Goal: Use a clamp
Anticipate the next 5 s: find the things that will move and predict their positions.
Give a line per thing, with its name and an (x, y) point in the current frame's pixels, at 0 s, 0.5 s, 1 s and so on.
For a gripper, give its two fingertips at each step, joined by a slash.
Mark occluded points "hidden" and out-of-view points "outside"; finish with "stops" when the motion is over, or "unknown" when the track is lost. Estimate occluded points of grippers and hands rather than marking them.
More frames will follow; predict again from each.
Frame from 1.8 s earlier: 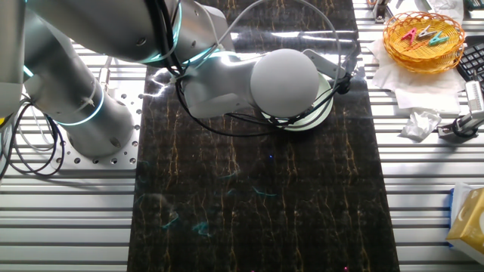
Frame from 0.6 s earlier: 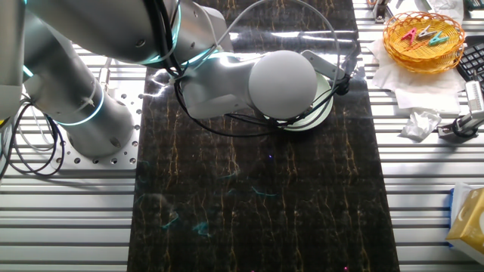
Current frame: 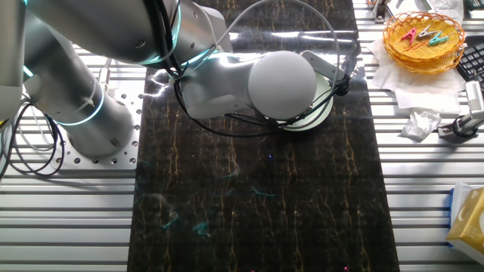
gripper: (285, 102)/(289, 105) (285, 102)/(289, 105) (285, 100)/(289, 103) (283, 101)/(287, 104) (282, 99)/(286, 101) (286, 96)/(290, 99) (285, 94)/(289, 97) (285, 94)/(289, 96) (285, 93)/(289, 96) (286, 91)/(290, 93) (286, 89)/(290, 92)

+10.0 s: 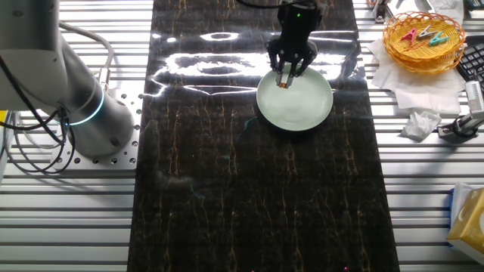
orange clothespin: (283, 85) (283, 85) (283, 85) (284, 85) (284, 85) (284, 84) (278, 82) (268, 85) (263, 85) (256, 88) (256, 88)
gripper: (281, 86)/(286, 87) (281, 85)/(286, 87) (283, 84)/(287, 86) (282, 85)/(287, 86) (282, 86)/(287, 87) (281, 85)/(286, 86) (276, 82)/(281, 83) (266, 85)/(271, 86) (261, 86)/(265, 87) (254, 88)/(259, 89) (254, 87)/(259, 88)

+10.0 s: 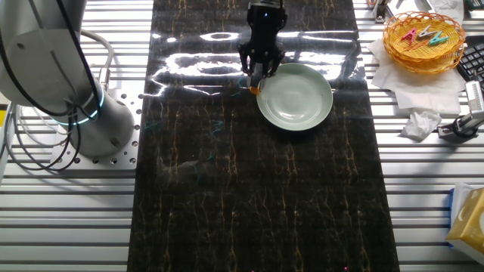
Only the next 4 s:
gripper: (252, 90)/(259, 91) (252, 90)/(260, 91) (247, 88)/(265, 91) (240, 81)/(269, 86) (240, 80)/(269, 86) (240, 79)/(265, 86) (242, 78)/(256, 84) (247, 79)/(248, 80) (248, 77)/(248, 77)

